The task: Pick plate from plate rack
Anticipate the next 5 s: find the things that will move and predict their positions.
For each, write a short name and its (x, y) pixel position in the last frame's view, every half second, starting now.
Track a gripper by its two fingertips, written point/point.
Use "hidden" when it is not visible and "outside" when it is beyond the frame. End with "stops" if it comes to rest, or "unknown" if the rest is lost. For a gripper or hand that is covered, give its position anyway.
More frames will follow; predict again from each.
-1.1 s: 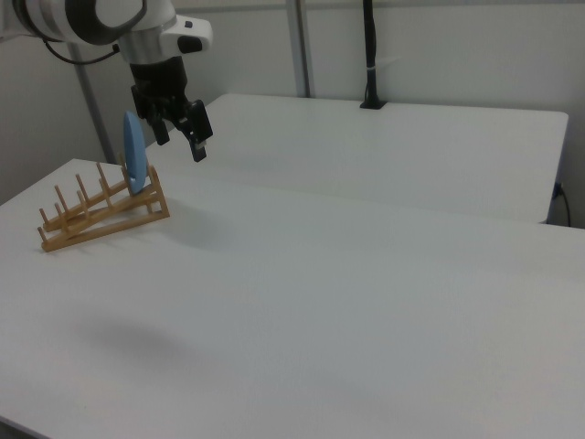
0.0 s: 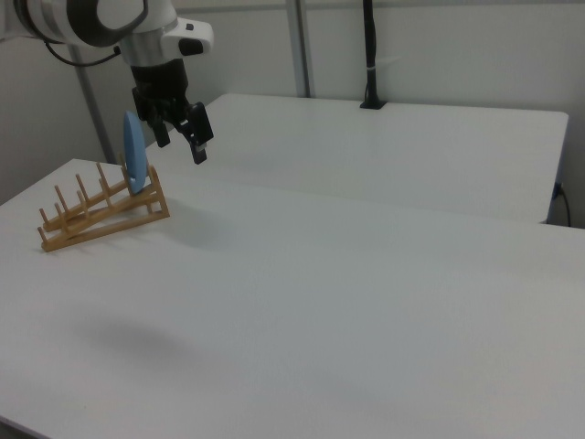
blue plate: (135, 152) (135, 152) (135, 152) (135, 152) (135, 152) (135, 152) (135, 152) (135, 152) (135, 152) (133, 141) (130, 130)
gripper: (201, 162)/(167, 147) (199, 164)/(166, 149) (202, 158)/(169, 145) (205, 156)/(164, 151) (186, 141)/(145, 149) (164, 108)/(133, 109) (162, 129)/(137, 126) (143, 128)/(118, 122) (147, 142)/(124, 136) (144, 143)/(135, 140) (141, 132)/(137, 131)

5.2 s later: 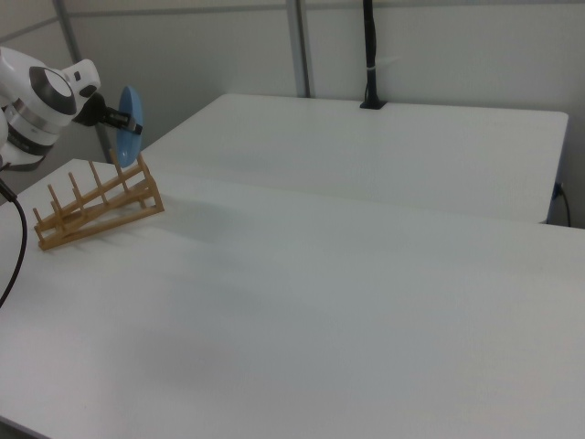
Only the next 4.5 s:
blue plate: (129, 126) (124, 105) (140, 135) (155, 165) (177, 208) (202, 257) (227, 306) (231, 312) stops
gripper: (140, 131)/(138, 130) (133, 102)/(131, 101) (164, 109)/(162, 108) (187, 143)/(184, 142) (235, 226)/(231, 225) (262, 296)/(259, 295) (277, 317)/(272, 315) (305, 275)/(267, 263) (222, 199)/(189, 180) (171, 176)/(142, 160)

